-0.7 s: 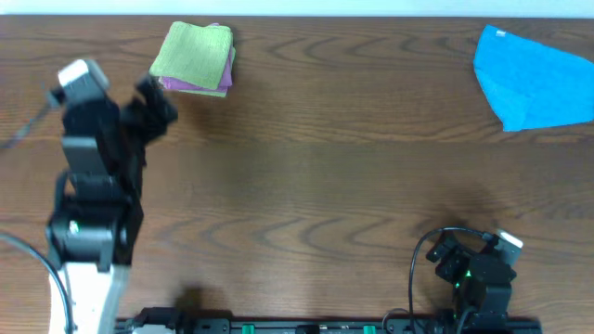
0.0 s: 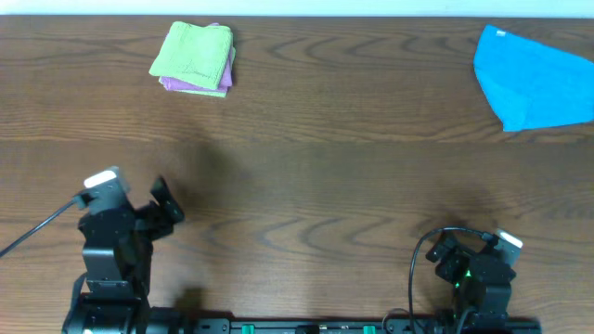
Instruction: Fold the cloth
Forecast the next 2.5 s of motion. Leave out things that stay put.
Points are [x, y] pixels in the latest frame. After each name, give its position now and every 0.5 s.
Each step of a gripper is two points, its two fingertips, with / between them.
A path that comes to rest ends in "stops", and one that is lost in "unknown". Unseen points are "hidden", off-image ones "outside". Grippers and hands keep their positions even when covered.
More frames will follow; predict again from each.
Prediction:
robot's left gripper: [113, 196]/[164, 179] [141, 219]/[190, 215] [141, 238]/[189, 234] [145, 242]/[192, 238] stops

